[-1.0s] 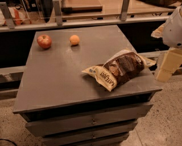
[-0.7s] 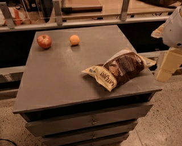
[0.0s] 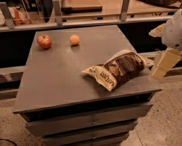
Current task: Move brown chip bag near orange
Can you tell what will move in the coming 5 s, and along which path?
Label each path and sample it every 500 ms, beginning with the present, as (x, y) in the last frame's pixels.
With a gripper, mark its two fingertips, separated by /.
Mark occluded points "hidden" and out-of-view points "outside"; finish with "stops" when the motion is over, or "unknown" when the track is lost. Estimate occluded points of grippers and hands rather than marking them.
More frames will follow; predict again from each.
brown chip bag: (119, 69) (119, 69) (119, 69) (119, 69) (121, 67) (124, 64) (127, 61) (133, 54) (136, 46) (131, 31) (118, 23)
robot gripper: (149, 33)/(153, 80) (137, 35)/(140, 78) (123, 37)/(130, 76) (115, 42)/(123, 75) (115, 45)/(121, 69) (118, 46)/(121, 61) (122, 48)/(121, 52) (131, 41)/(130, 44) (135, 33)/(134, 36) (132, 18)/(131, 20) (120, 10)/(119, 12)

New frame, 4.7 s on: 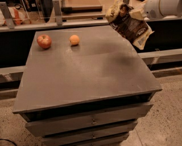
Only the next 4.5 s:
brown chip bag: (129, 25) (113, 22) (102, 24) (93, 28) (90, 32) (91, 34) (92, 34) stops
robot gripper: (131, 11)/(129, 13) (115, 9)/(113, 11) (104, 11)/(102, 13) (95, 15)/(94, 17) (92, 19)/(90, 20) (91, 21)/(90, 23) (93, 21)/(92, 23) (94, 22)/(92, 24) (94, 22)/(90, 26) (95, 21)/(89, 28)

